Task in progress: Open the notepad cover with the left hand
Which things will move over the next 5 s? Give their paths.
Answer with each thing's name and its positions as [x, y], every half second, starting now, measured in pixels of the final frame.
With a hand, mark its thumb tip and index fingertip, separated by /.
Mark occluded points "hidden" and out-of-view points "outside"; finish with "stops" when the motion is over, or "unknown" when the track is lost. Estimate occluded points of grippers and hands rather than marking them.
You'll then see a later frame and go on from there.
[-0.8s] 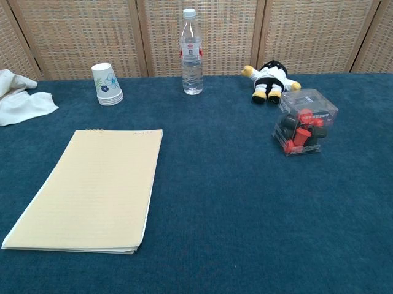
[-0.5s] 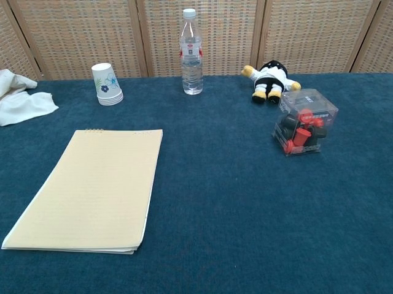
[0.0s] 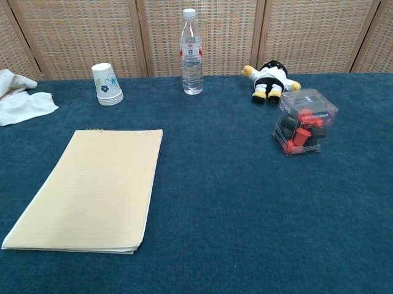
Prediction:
spiral notepad with yellow cover: [92, 189] [92, 189] [92, 189] [93, 187] [94, 185] [94, 185] [95, 183] [97, 181] [101, 176] [103, 173] [103, 172]
left robot hand: outside [22, 251]/[61, 181] [23, 250]/[61, 181] [24, 245]/[60, 177] [22, 241]/[58, 175] [21, 241]/[57, 176] [23, 234]/[57, 175] [25, 233]/[58, 174] [37, 218]/[68, 164] [50, 185]/[81, 132] [58, 165]/[81, 135]

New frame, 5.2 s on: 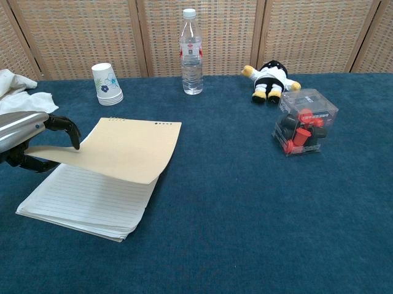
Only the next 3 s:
spiral notepad with yellow cover: [103, 172] [95, 188] [87, 223] [85, 225] [73, 177] [75, 176] [81, 193]
left robot hand: [60, 161]/[78, 148] [48, 163]/[58, 164] [1, 203]/[11, 199] outside outside outside outside

